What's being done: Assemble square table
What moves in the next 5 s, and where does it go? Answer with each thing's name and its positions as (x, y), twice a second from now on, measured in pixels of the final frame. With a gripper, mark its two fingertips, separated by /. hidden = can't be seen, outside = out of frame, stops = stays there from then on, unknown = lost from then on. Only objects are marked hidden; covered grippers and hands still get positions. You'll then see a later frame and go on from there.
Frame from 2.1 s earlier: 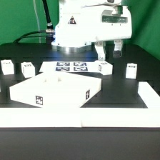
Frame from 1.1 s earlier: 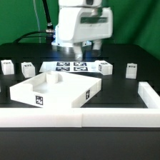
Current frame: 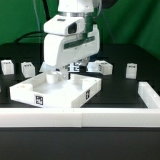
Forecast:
white square tabletop: (58, 89) (58, 89) (56, 88) (56, 88) (67, 89) (81, 90) (95, 91) (101, 92) (111, 96) (113, 98) (113, 98)
gripper: (67, 79)/(81, 72) (69, 80)/(79, 75) (74, 78)/(75, 77) (74, 77)/(75, 77) (85, 77)/(86, 77) (89, 78)/(90, 77) (97, 79)/(97, 78) (97, 79)/(97, 79) (107, 84)/(106, 83) (106, 84)/(106, 84) (107, 87)/(104, 81)

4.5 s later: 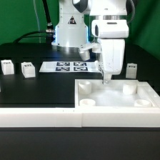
gripper: (106, 84)/(106, 84) (107, 87)/(104, 81) (108, 88)/(104, 81) (113, 72)/(115, 68) (121, 64)/(133, 60) (120, 64)/(142, 61) (121, 63)/(145, 63) (116, 64)/(139, 64) (120, 63)/(143, 62) (121, 65)/(144, 64) (123, 68)/(145, 68)

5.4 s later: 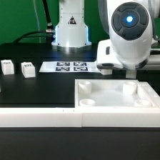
white table leg: (132, 70) (132, 70) (132, 70) (128, 54) (127, 46) (125, 37) (127, 48) (132, 51) (146, 68) (147, 74) (145, 79)
gripper: (122, 70)/(144, 70) (128, 70)/(138, 70) (128, 70)/(138, 70) (124, 53)/(134, 52) (117, 47)/(128, 45) (117, 29)/(130, 27) (120, 37)/(134, 36) (125, 38)/(139, 37) (137, 55)/(152, 53) (139, 61)/(153, 59) (137, 65)/(152, 64)

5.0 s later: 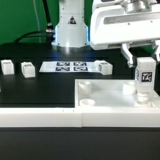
white table leg: (145, 79) (144, 82) (144, 86) (144, 88) (144, 88) (144, 88) (144, 88) (144, 88) (144, 88) (142, 88) (146, 89)
gripper: (137, 65)/(152, 64) (136, 69)/(150, 67) (136, 74)/(150, 73) (129, 75)/(157, 73) (127, 76)/(159, 73) (126, 73)/(158, 70) (130, 73)/outside (125, 78)/(158, 74) (128, 83)/(156, 81) (134, 82)/(149, 83) (141, 82)/(151, 86)

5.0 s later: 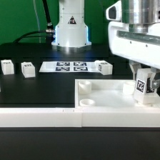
white table leg: (146, 89) (145, 89) (145, 89) (146, 89) (146, 89) (144, 90) (142, 90) stops
gripper: (141, 82)/(151, 86) (144, 82)/(150, 87) (135, 78)/outside (130, 81)/outside (135, 81)/(159, 80) (138, 81)/(152, 83) (137, 80)/(146, 84) (144, 78)/(145, 83) (143, 76)/(151, 86) (136, 77)/outside (131, 79)/outside

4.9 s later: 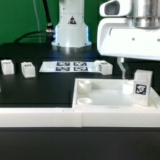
white table leg: (142, 90) (145, 90) (145, 90) (146, 91) (144, 90) (144, 90) (144, 90) (145, 90) (144, 90) (143, 90) (140, 90)
gripper: (131, 79)/outside (139, 80)/(152, 83) (140, 79)/(146, 84) (146, 79)/(144, 84) (140, 78)/(154, 86) (136, 78)/outside (132, 81)/outside (134, 82)/outside (139, 82)/(153, 84) (144, 80)/(147, 85) (144, 81)/(143, 86)

